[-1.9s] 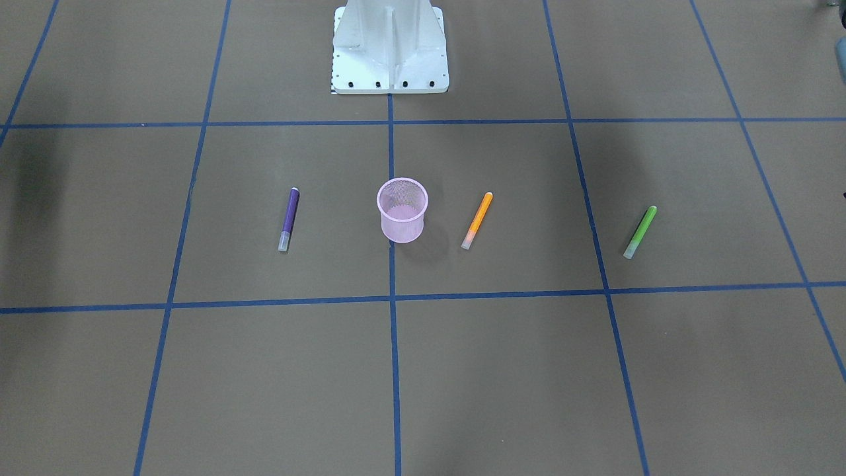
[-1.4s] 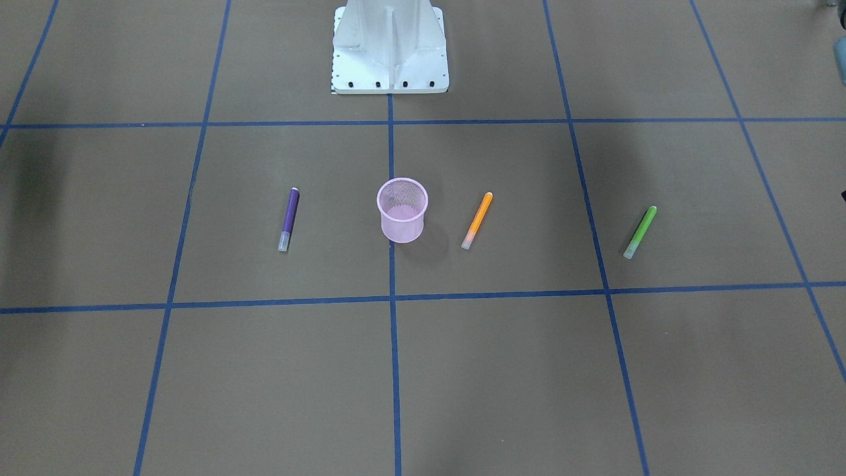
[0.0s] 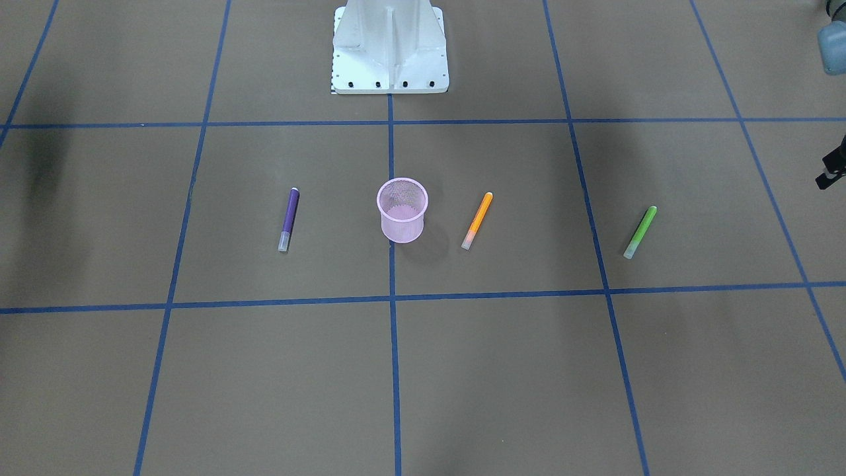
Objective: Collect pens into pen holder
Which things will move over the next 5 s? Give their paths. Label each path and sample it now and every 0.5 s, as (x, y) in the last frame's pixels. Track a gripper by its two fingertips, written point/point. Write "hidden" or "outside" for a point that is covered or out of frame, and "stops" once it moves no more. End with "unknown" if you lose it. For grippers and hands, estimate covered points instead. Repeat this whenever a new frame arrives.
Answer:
robot's left gripper: outside/(819, 187) outside/(807, 188) outside/(803, 187) outside/(799, 189) (836, 188)/(790, 183) stops

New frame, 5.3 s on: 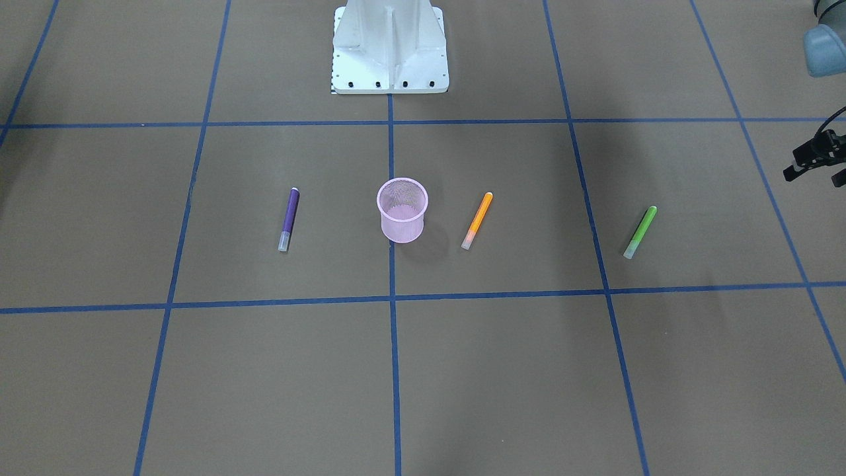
yellow pen: hidden hidden hidden hidden (159, 256) (250, 222) (340, 188) (364, 189) (379, 191) stops
robot's left gripper: (831, 185)/(786, 179) (830, 184)/(786, 178) (830, 183)/(785, 176) (828, 182)/(783, 174) (827, 177)/(780, 167) stops
robot's right gripper: outside outside outside outside (178, 256)/(170, 257) (283, 220)/(275, 221) (348, 189)/(340, 191) (379, 191)/(370, 193) (389, 188)/(381, 190) stops

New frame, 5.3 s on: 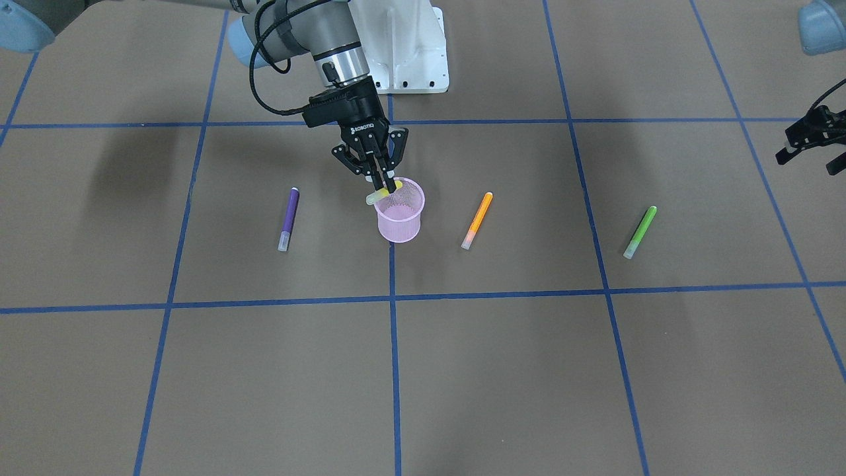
yellow pen: (385, 193) (390, 199) (395, 205) (400, 212) stops
robot's left gripper: (826, 173)/(779, 162) (826, 172)/(779, 162) (804, 177)/(757, 167) (735, 185)/(689, 170) (704, 207)/(665, 186) (675, 234)/(645, 214) (664, 242)/(638, 224) (657, 246)/(633, 229) (655, 247)/(634, 232) (651, 245)/(631, 231) (647, 243)/(630, 231)
robot's right gripper: (392, 193)/(384, 195) (408, 189)/(376, 196) (397, 187)/(351, 197) (286, 218)/(240, 222) (169, 225)/(119, 229) (130, 223)/(79, 226) (124, 223)/(73, 226) stops

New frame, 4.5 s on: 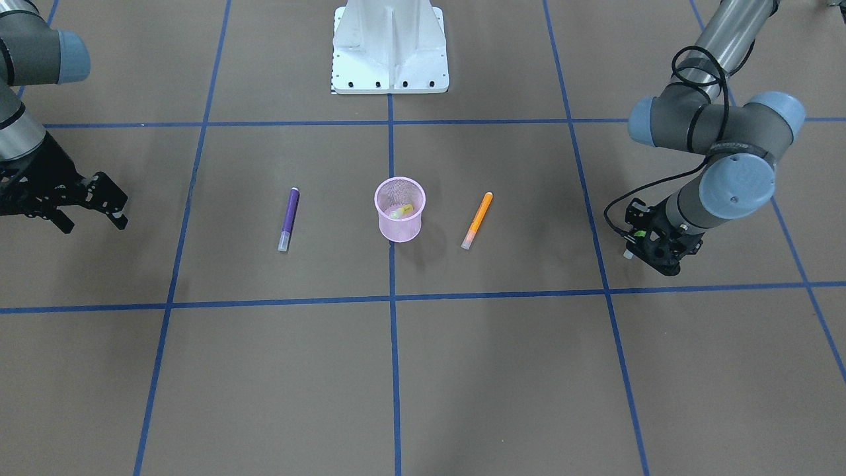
green pen: (640, 231) (640, 231) (632, 230) (623, 228) (601, 225) (524, 221) (462, 214) (411, 208) (406, 202) (402, 200) (401, 207)
robot's left gripper: (651, 245)/(631, 231) (647, 243)/(630, 231) (644, 241)/(634, 234) (638, 237)/(631, 232) (606, 234)/(598, 230) (525, 225)/(516, 222) (437, 219)/(428, 215) (410, 217)/(401, 213) (400, 208)/(391, 204) (402, 204)/(393, 201) (409, 205)/(387, 197)
robot's right gripper: (124, 227)/(73, 231) (124, 227)/(74, 231) (125, 226)/(75, 230) (124, 225)/(74, 230) (119, 227)/(69, 231) (111, 228)/(60, 231) (106, 229)/(55, 232) stops

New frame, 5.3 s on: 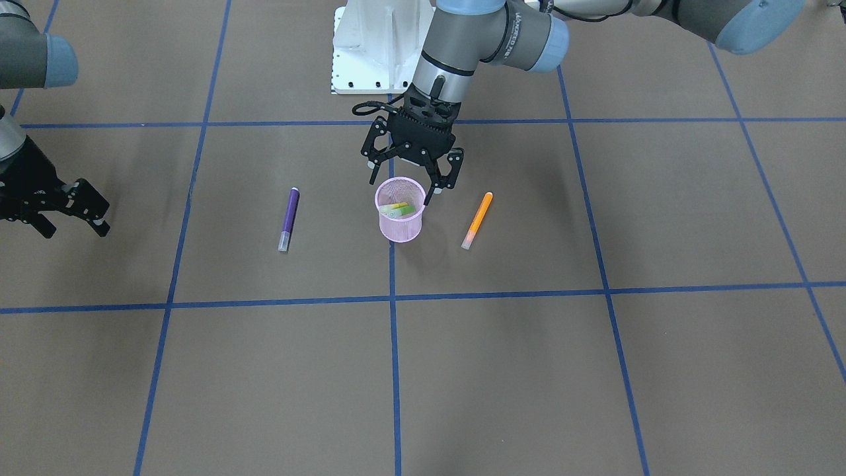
purple pen: (288, 219) (288, 219) (288, 219) (288, 219) (288, 219) (288, 219) (290, 219) (292, 219) (295, 218) (309, 215) (323, 211)
robot's left gripper: (421, 203)/(375, 185) (495, 212)/(445, 196) (614, 213)/(565, 197) (628, 213)/(578, 196) (630, 213)/(579, 196) (632, 214)/(580, 198) stops
robot's right gripper: (105, 234)/(54, 236) (141, 244)/(95, 243) (239, 234)/(197, 232) (288, 222)/(245, 216) (295, 222)/(256, 217) (305, 232)/(270, 228) (300, 233)/(276, 230) (300, 230)/(280, 228) (297, 228)/(290, 227) (303, 228)/(295, 227) (317, 223)/(309, 222)

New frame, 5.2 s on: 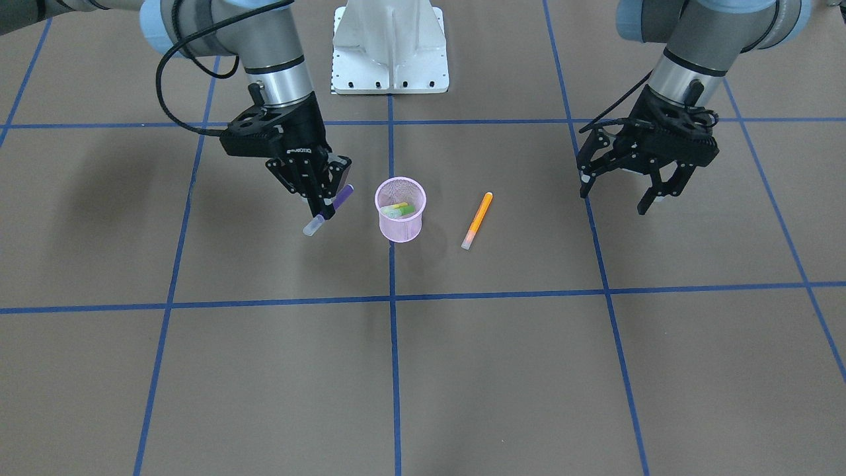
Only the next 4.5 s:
purple pen: (328, 210) (349, 205) (370, 201) (382, 204) (392, 207) stops
robot's left gripper: (637, 212)/(584, 197) (638, 216)/(586, 201) (638, 216)/(586, 201) (638, 216)/(585, 201) (636, 219)/(584, 204) (600, 230)/(550, 218) (532, 219)/(490, 206) (510, 223)/(476, 210) (497, 233)/(466, 220) (490, 231)/(464, 219)
robot's right gripper: (329, 217)/(321, 216) (357, 200)/(348, 199) (372, 206)/(363, 205) (384, 205)/(375, 204) (395, 199)/(370, 197) (369, 187)/(318, 185) (264, 209)/(211, 204) (166, 214)/(109, 210) (123, 213)/(65, 210) (122, 214)/(64, 212)

